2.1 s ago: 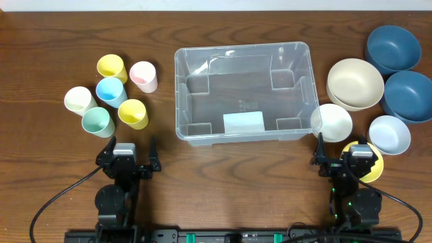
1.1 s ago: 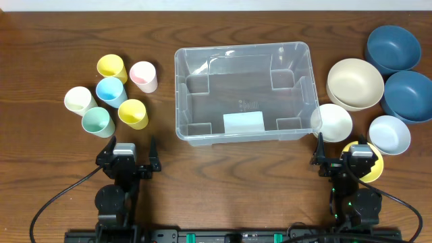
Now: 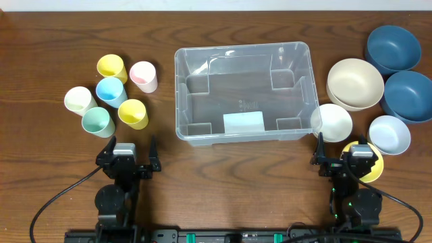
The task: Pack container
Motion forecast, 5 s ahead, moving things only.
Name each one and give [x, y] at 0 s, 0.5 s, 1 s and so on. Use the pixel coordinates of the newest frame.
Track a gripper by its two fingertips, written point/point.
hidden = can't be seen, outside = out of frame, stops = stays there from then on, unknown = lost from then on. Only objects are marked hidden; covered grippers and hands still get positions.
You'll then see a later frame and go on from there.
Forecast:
large cream bowl: [355, 84] [355, 84] [355, 84] [355, 84] [355, 84] [355, 84] [355, 84] [355, 84] [355, 84] [342, 87] [347, 76]
small white bowl: [331, 123] [331, 123] [331, 123] [331, 123] [331, 123] [331, 123] [331, 123] [331, 123] [331, 123] [329, 133] [329, 133]
robot's right gripper: [320, 132]/[359, 134] [347, 128]/[396, 131] [340, 93]/[389, 91] [346, 89]/[391, 99] [390, 85]/[425, 109] [378, 83]/[399, 97] [370, 93]/[384, 104] [362, 103]/[374, 115] [364, 106]/[370, 111] [363, 105]/[363, 105] [366, 98]/[366, 98]

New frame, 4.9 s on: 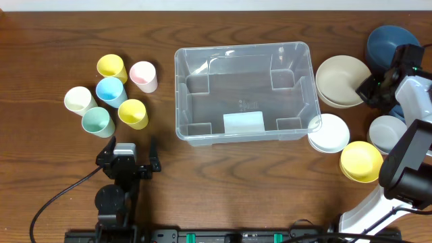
large cream bowl: [344, 82] [360, 51] [322, 57] [283, 63] [268, 66] [270, 69] [269, 75] [265, 81] stops
robot's right gripper: [365, 99]/[365, 99] [387, 66]/[387, 66] [341, 46]/[341, 46] [298, 55]/[298, 55] [298, 65]/[298, 65] [298, 64]/[298, 64] [294, 70]/[297, 70] [291, 68]/[300, 68] [356, 49]/[371, 54] [430, 90]/outside [430, 119]/outside

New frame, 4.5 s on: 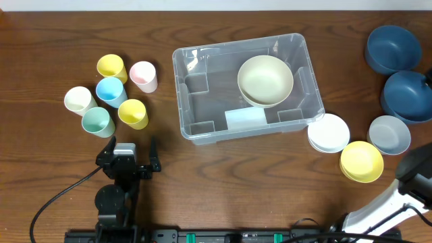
large dark blue bowl: [409, 97] [410, 98] [411, 100] [402, 103] [420, 68] [356, 15] [281, 38] [274, 65] [268, 75] stops
small yellow bowl: [362, 162] [361, 162] [361, 163] [354, 169] stops
small pale grey-blue bowl: [389, 135] [389, 136] [389, 137] [388, 149] [388, 149] [388, 149] [388, 149] hidden hidden hidden [388, 149]
robot's right gripper: [430, 90]/outside [430, 119]/outside [424, 124]/[428, 130] [426, 125]/[426, 125] outside [373, 20]/[373, 20] [312, 45]/[312, 45] [304, 67]/[304, 67] [296, 76]/[296, 76] [291, 75]/[299, 76] [366, 32]/[375, 36]

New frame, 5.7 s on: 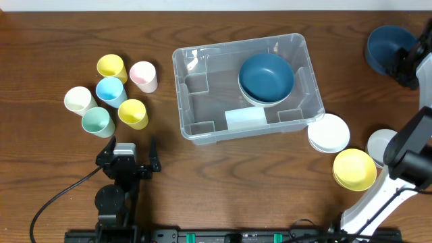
large dark blue bowl: [394, 50] [394, 50] [393, 49] [393, 48] [393, 45] [394, 45] [395, 45] [391, 46] [381, 48] [352, 47] [309, 44]
robot's right gripper: [394, 72]/[401, 78] [400, 67]/[407, 74] [402, 74]/[408, 81] [394, 73]/[399, 79] [389, 63]/[394, 68] [396, 61]/[401, 67] [405, 63]/[409, 69] [400, 70]/[400, 71] [398, 69]/[398, 69] [421, 26]/[421, 26] [338, 26]/[338, 26]

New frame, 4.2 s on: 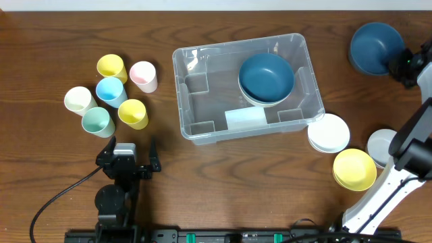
large dark blue bowl: [377, 49] [335, 46] [292, 42] [274, 54] [269, 71] [267, 71] [266, 73] stops
robot's right gripper: [396, 67]/[396, 67] [408, 8]/[408, 8] [315, 37]/[315, 37] [300, 62]/[300, 62] [297, 70]/[301, 71] [294, 71]/[295, 71] [291, 72]/[295, 72] [287, 72]/[299, 73] [351, 69]/[364, 74] [343, 116]/[355, 122] [340, 125]/[352, 131]

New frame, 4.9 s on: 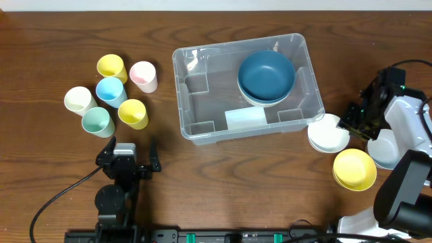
small white bowl: [329, 133] [329, 129] [330, 126] [331, 122] [334, 116] [344, 100] [306, 61] [239, 58] [221, 74] [210, 83] [208, 83]
robot's right gripper: [339, 126]/[350, 133] [345, 126]/[354, 131] [346, 129]/[351, 132] [347, 132]/[349, 133] [351, 128]/[351, 128] [367, 106]/[367, 106] [363, 52]/[363, 52] [255, 58]/[255, 58] [230, 79]/[230, 79] [228, 81]/[228, 81] [224, 81]/[232, 80]

